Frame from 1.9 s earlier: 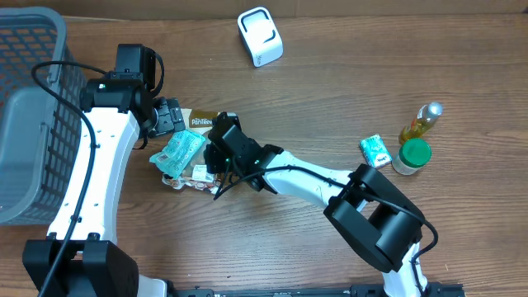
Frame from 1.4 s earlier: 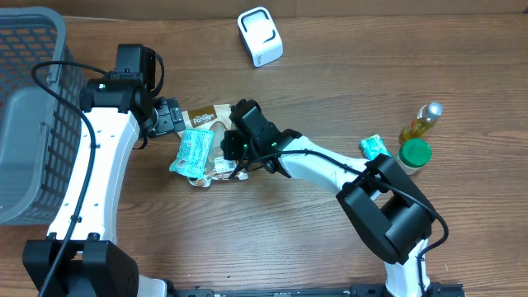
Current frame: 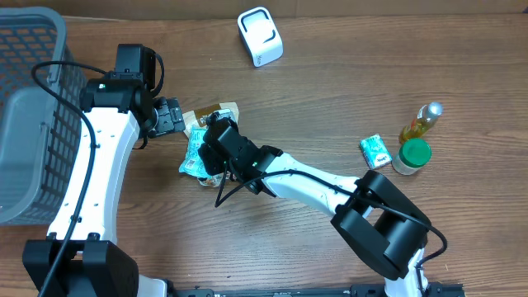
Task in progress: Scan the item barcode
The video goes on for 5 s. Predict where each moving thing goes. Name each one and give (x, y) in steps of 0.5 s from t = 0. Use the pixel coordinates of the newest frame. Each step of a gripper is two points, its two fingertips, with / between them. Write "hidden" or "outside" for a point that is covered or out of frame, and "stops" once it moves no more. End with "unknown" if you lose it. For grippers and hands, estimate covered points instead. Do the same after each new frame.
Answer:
teal wipes packet: (198, 152) (197, 152) (195, 152) (234, 146) (284, 138) (295, 141) (296, 147) stops
robot's right gripper: (203, 152)/(219, 148) (203, 154)/(218, 149) (207, 149)/(208, 149) (225, 121)/(225, 121) (301, 129)/(301, 129) (298, 136)/(303, 136) (275, 135)/(281, 134) (244, 146)/(249, 145) (235, 148)/(256, 143) (230, 148)/(266, 139) (249, 140)/(251, 140)

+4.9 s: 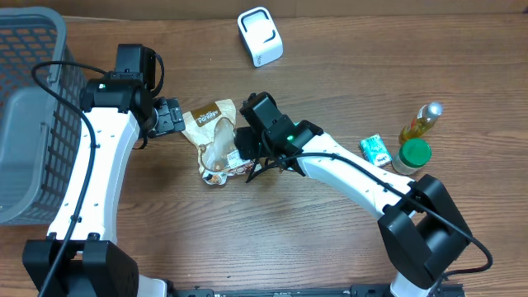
beige and brown snack pouch: (218, 142) (218, 142) (218, 142) (218, 142) (218, 142) (218, 142) (206, 150) stops
robot's right gripper: (241, 142)/(255, 140) (255, 137)/(255, 137) (257, 147)/(257, 147) (218, 172)/(221, 171) (244, 140)/(247, 140) (256, 136)/(261, 136) (222, 162)/(228, 161) (228, 147)/(240, 145) (290, 143)/(308, 146) (288, 160)/(308, 164) (250, 170)/(271, 171)

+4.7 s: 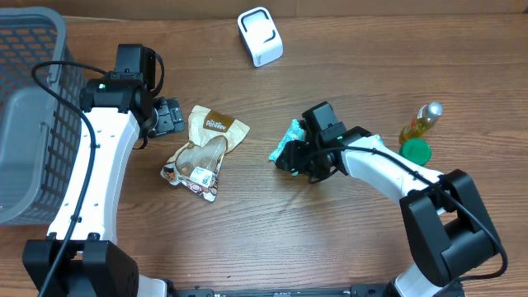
robot's left gripper: (128, 135)/(171, 123) (128, 135)/(171, 123) (129, 113)/(171, 100) (216, 109)/(216, 109) (269, 124)/(269, 124) (282, 140)/(282, 140) (282, 143)/(282, 143) (278, 143)/(278, 143) (267, 133)/(267, 133) (278, 145)/(278, 145) (281, 149)/(281, 149)
robot's right gripper: (278, 165)/(297, 169) (249, 171)/(271, 171) (283, 136)/(312, 140) (290, 130)/(318, 133) (299, 138)/(313, 140) (305, 137)/(305, 137) (308, 144)/(308, 144) stops

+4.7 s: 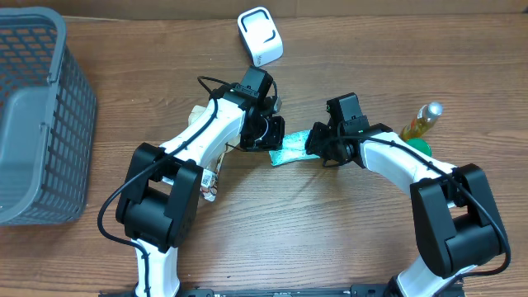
robot's left gripper: (280, 146)/(280, 146) (279, 155)/(279, 155) (266, 157)/(267, 157) (270, 128)/(270, 128) (267, 136)/(267, 136) (262, 131)/(262, 131) (275, 136)/(275, 136) (276, 125)/(276, 125) (279, 126)/(279, 126) (279, 125)/(279, 125) (283, 117)/(283, 117)
robot's right gripper: (309, 145)/(309, 145) (309, 145)/(309, 145) (309, 145)/(309, 145) (309, 145)/(309, 145) (309, 145)/(309, 145) (307, 144)/(310, 145) (291, 143)/(317, 149) (314, 139)/(343, 151) (314, 141)/(344, 153) (314, 145)/(343, 156) (312, 145)/(342, 156)

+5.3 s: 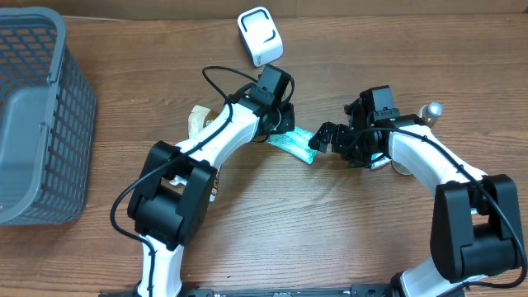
teal wipes packet: (294, 142) (294, 143) (294, 143) (294, 144) (290, 144) (289, 141) (291, 119) (299, 44) hidden hidden hidden
robot's left gripper: (283, 122)/(283, 122) (286, 130)/(286, 130) (284, 132)/(284, 132) (284, 132)/(284, 132) (281, 133)/(281, 133) (285, 104)/(287, 104) (178, 41)/(191, 33) (152, 49)/(186, 28) stops
robot's right gripper: (312, 145)/(342, 155) (312, 144)/(340, 154) (301, 147)/(321, 156) (302, 142)/(312, 148) (302, 143)/(307, 147) (303, 142)/(306, 144) (305, 128)/(305, 128) (316, 21)/(316, 21) (282, 3)/(282, 3) (286, 24)/(286, 24) (284, 27)/(284, 27)

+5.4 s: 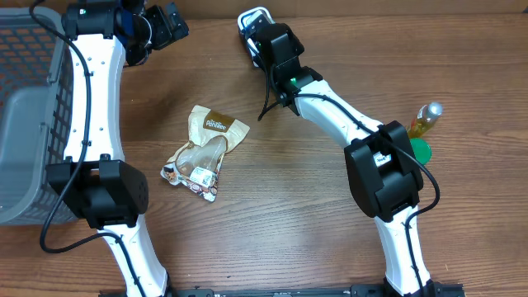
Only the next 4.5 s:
teal wipes packet: hidden hidden hidden (318, 94) (328, 107) (338, 120) (348, 130) (354, 130) (359, 130) (359, 130)
robot's right gripper: (275, 38)/(275, 38) (269, 40)/(269, 40) (278, 17)/(278, 17) (326, 87)/(327, 87) (344, 110)/(356, 106) (330, 83)/(339, 84) (303, 117)/(312, 118) (333, 125)/(345, 125) (345, 122)/(357, 123) (299, 121)/(334, 127)

